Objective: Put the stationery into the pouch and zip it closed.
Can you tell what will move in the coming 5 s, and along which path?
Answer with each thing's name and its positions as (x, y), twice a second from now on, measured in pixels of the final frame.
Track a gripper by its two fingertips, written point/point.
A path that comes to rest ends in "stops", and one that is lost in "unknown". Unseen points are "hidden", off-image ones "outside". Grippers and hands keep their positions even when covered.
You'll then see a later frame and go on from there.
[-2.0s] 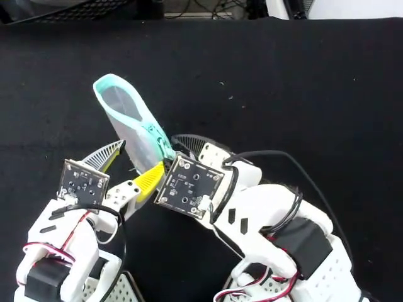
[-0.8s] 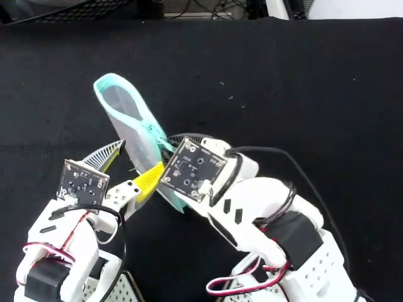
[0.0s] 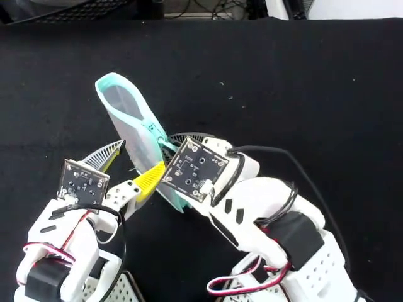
clear pouch with teal zipper: (142, 141) (142, 140) (140, 138) (135, 143) (134, 143) (134, 143) (134, 143) (139, 143) (145, 141) (144, 142) (154, 145)
left gripper: (125, 140)/(164, 161) (125, 140)/(167, 160) (118, 145)/(159, 173) (133, 152)/(167, 189) (123, 145)/(160, 174) (114, 139)/(154, 162) (115, 139)/(154, 163) (120, 140)/(156, 168) (120, 140)/(159, 167) (121, 140)/(157, 167) (124, 141)/(162, 173)
right gripper: (162, 147)/(168, 137) (162, 142)/(167, 132) (157, 137)/(162, 129) (141, 151)/(145, 141) (152, 157)/(156, 149) (159, 162)/(164, 151) (151, 163)/(160, 136) (145, 164)/(155, 139) (160, 152)/(172, 132) (162, 148)/(175, 133) (153, 138)/(161, 125)

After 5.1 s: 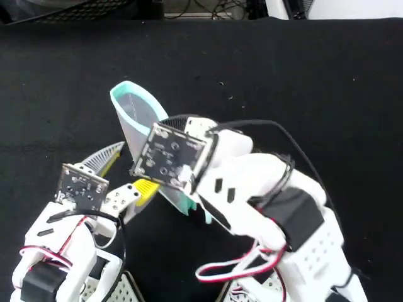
clear pouch with teal zipper: (156, 146) (159, 148) (165, 154) (167, 155) (172, 154) (169, 153) (162, 148) (154, 148) (141, 153) stops
left gripper: (125, 142)/(163, 175) (135, 147)/(173, 180) (138, 147)/(173, 181) (138, 147)/(175, 178) (140, 144)/(181, 167) (134, 140)/(175, 161) (117, 131)/(160, 147) (120, 147)/(158, 169) (126, 152)/(164, 180) (125, 149)/(164, 174) (124, 145)/(164, 168)
right gripper: (151, 135)/(157, 123) (158, 143)/(166, 131) (174, 156)/(182, 145) (179, 158)/(186, 148) (194, 170)/(205, 156) (203, 161)/(224, 135) (174, 152)/(194, 129) (172, 150)/(181, 126) (168, 141)/(178, 128) (167, 144)/(176, 130) (166, 146)/(175, 132)

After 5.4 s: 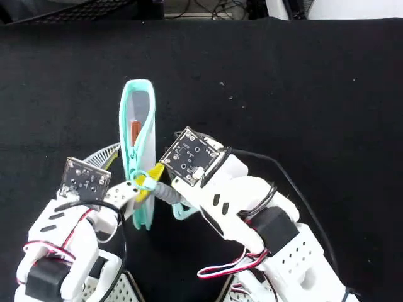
clear pouch with teal zipper: (139, 153) (135, 148) (144, 145) (144, 145) (145, 145) (145, 145) (144, 144) (147, 143) stops
left gripper: (123, 142)/(164, 163) (123, 140)/(132, 141) (139, 139)/(148, 142) (139, 139)/(149, 143) (141, 139)/(150, 143) (142, 139)/(151, 143) (139, 139)/(149, 142) (141, 139)/(150, 144) stops
right gripper: (165, 148)/(174, 133) (171, 145)/(181, 132) (144, 172)/(164, 140) (138, 179)/(154, 148) (141, 174)/(152, 150) (144, 168)/(151, 152) (138, 165)/(143, 152) (155, 143)/(160, 132) (164, 127)/(169, 116) (167, 112)/(174, 101) (166, 91)/(173, 81)

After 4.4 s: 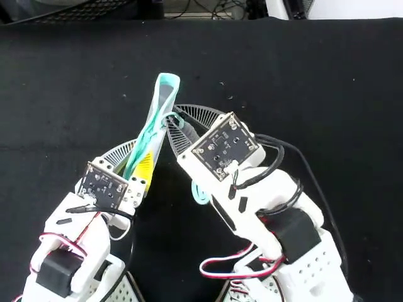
clear pouch with teal zipper: (147, 143) (147, 142) (147, 142) (146, 141) (147, 140) (148, 139) (149, 139) (152, 136) (151, 141) (145, 152) (140, 153)
left gripper: (145, 138)/(153, 144) (144, 138)/(150, 144) (143, 137)/(149, 142) (141, 136)/(147, 140) (140, 135)/(146, 139) (140, 135)/(147, 139) (141, 135)/(147, 139) (142, 139)/(150, 142) (137, 143)/(155, 150) (128, 146)/(161, 159) (133, 138)/(147, 143)
right gripper: (167, 116)/(174, 106) (166, 93)/(173, 83) (165, 82)/(173, 73) (163, 73)/(171, 64) (165, 65)/(172, 57) (170, 58)/(177, 51) (176, 51)/(183, 45) (185, 53)/(192, 47) (181, 59)/(188, 53) (169, 64)/(176, 58) (165, 66)/(172, 60)

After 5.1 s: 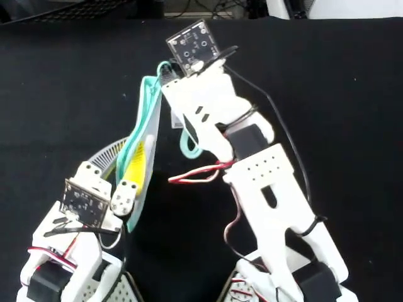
clear pouch with teal zipper: (139, 154) (139, 152) (141, 151) (142, 150) (130, 148) (103, 143) (119, 143) (145, 143) (153, 161) (159, 157) (140, 132)
left gripper: (134, 137)/(143, 140) (133, 135)/(142, 139) (135, 137)/(143, 141) (135, 138)/(143, 142) (124, 134)/(132, 137) (97, 122)/(106, 124) (126, 117)/(134, 119) (169, 113)/(176, 116) (192, 136)/(198, 141) (190, 115)/(212, 132) (91, 73)/(125, 75)
right gripper: (164, 67)/(171, 60) (164, 63)/(171, 57) (169, 65)/(176, 60) (168, 80)/(187, 64) (183, 114)/(213, 88) (238, 143)/(247, 137) (251, 152)/(256, 150) (253, 156)/(258, 155) stops

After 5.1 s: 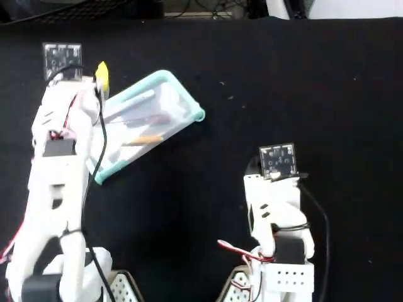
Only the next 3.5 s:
left gripper: (67, 65)/(103, 62) (66, 115)/(89, 113) (66, 165)/(75, 165) (73, 181)/(78, 180) (81, 183)/(86, 183) (89, 184)/(94, 183) stops
right gripper: (254, 157)/(258, 156) (242, 161)/(246, 159) (230, 165)/(235, 163) (237, 178)/(242, 176) (248, 183)/(253, 181) stops

